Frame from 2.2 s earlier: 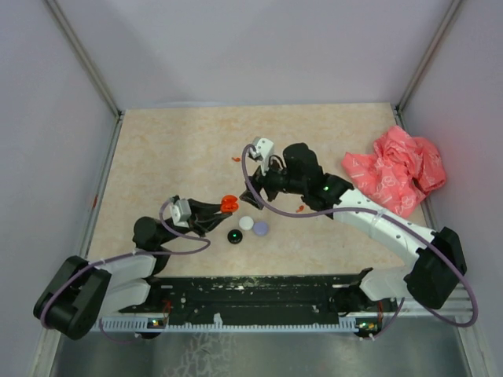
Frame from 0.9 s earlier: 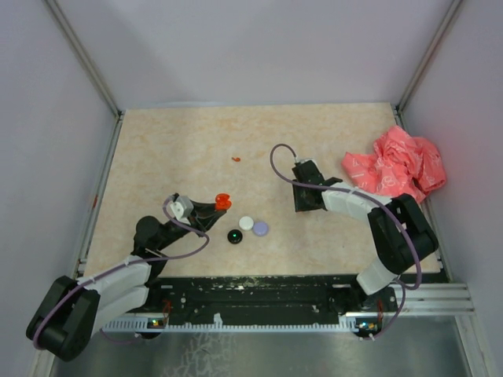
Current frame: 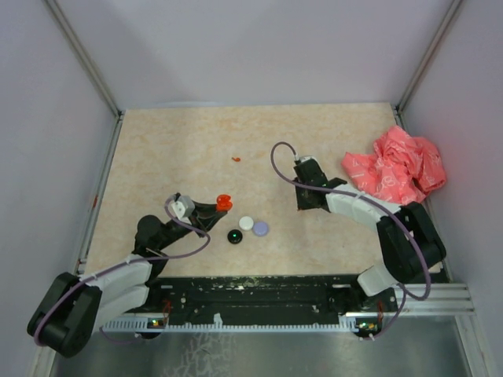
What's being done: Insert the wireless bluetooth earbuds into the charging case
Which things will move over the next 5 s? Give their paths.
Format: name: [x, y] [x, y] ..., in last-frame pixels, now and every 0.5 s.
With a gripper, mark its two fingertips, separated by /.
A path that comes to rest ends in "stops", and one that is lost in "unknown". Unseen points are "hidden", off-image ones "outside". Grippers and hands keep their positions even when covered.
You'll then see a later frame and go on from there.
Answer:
orange charging case: [224, 203] [225, 199] [224, 196] hidden hidden [226, 197] [225, 197] [223, 196] [223, 193] hidden [218, 193]
robot's left gripper: [224, 206]/[226, 210] [225, 202]/[228, 206] [226, 198]/[228, 203] [229, 203]/[231, 207] [228, 202]/[230, 207] [227, 202]/[229, 207] [225, 200]/[227, 205] [224, 198]/[226, 203] stops
robot's right gripper: [300, 204]/[303, 204] [279, 181]/[282, 179] [244, 181]/[247, 179] [223, 192]/[225, 189] [222, 196]/[224, 193] [222, 197]/[224, 194] [219, 198]/[221, 195] [216, 201]/[218, 198] [212, 203]/[218, 194] [208, 196]/[220, 183] [230, 189]/[242, 178]

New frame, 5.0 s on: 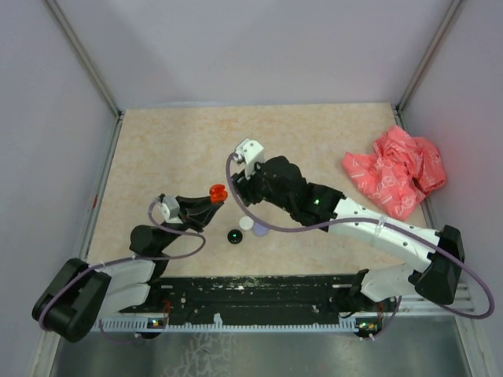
orange charging case: [218, 193] [204, 188] [204, 188] stops
orange earbud: hidden [236, 159] hidden hidden hidden hidden hidden hidden hidden [288, 205] hidden
robot's left gripper: [219, 196]/[222, 200] [205, 191]/[209, 194] [204, 193]/[208, 195] [204, 193]/[208, 196] [204, 193]/[208, 195] [205, 193]/[209, 196] stops
robot's right gripper: [233, 186]/[245, 175] [249, 169]/[259, 164] [235, 156]/[245, 154] [235, 157]/[240, 156] [245, 168]/[248, 166] [252, 177]/[257, 174] [242, 171]/[247, 168] [240, 167]/[245, 163] [254, 176]/[257, 174] [281, 200]/[286, 198] [285, 209]/[293, 205]

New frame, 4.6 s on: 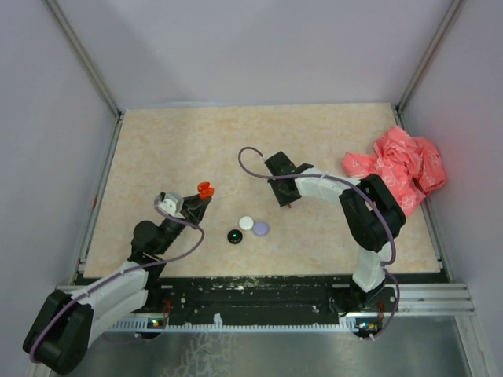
orange charging case: [205, 190] [207, 192] [210, 194] [211, 195] [214, 196] [216, 197] [218, 197] [217, 197] [216, 196] [215, 196] [220, 194]
robot's left gripper: [206, 194]/[210, 196] [208, 196]/[212, 198] [210, 198]/[214, 200] [212, 199]/[216, 202] [214, 200]/[217, 203] [216, 201]/[219, 204] [218, 201]/[221, 204] [218, 198]/[221, 202] [218, 195]/[221, 200] [221, 194]/[223, 199] [222, 197]/[225, 201]
robot's right gripper: [284, 203]/[289, 201] [286, 209]/[294, 205] [287, 207]/[293, 203] [285, 203]/[290, 200] [288, 202]/[291, 200] [288, 205]/[294, 201] [292, 204]/[294, 203] [277, 188]/[279, 186] [250, 180]/[253, 178] [228, 182]/[230, 179] [225, 192]/[227, 189]

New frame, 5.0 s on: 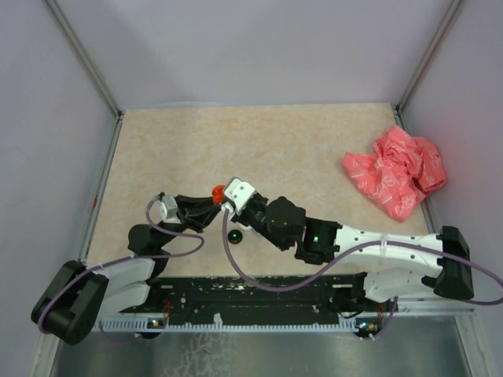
robot's right gripper: [225, 192]/[227, 189] [229, 192]/[231, 189] [224, 197]/[226, 194] [223, 198]/[225, 194] [222, 197]/[224, 193] [221, 197]/[223, 194] [220, 200]/[223, 195] [217, 211]/[228, 191] [218, 198]/[238, 176] [225, 196]/[246, 175] [237, 188]/[255, 169]

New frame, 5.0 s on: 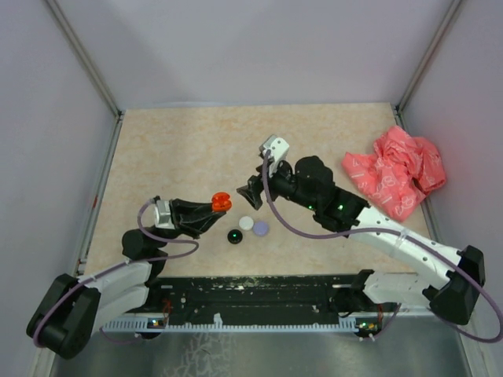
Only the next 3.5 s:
orange charging case: [222, 202] [224, 204] [226, 202] [230, 195] [234, 212] stops
robot's left gripper: [223, 204]/[225, 210] [227, 206]/[228, 211] [227, 203]/[229, 208] [231, 199]/[233, 200] [234, 217]/[237, 216] [220, 214]/[236, 210] [184, 194]/[205, 193] [162, 198]/[185, 201]
robot's right gripper: [237, 188]/[255, 169] [221, 212]/[228, 196] [229, 208]/[233, 190] [259, 203]/[277, 191] [272, 198]/[293, 187] [281, 202]/[304, 192] [312, 198]/[340, 192] [333, 196]/[363, 195]

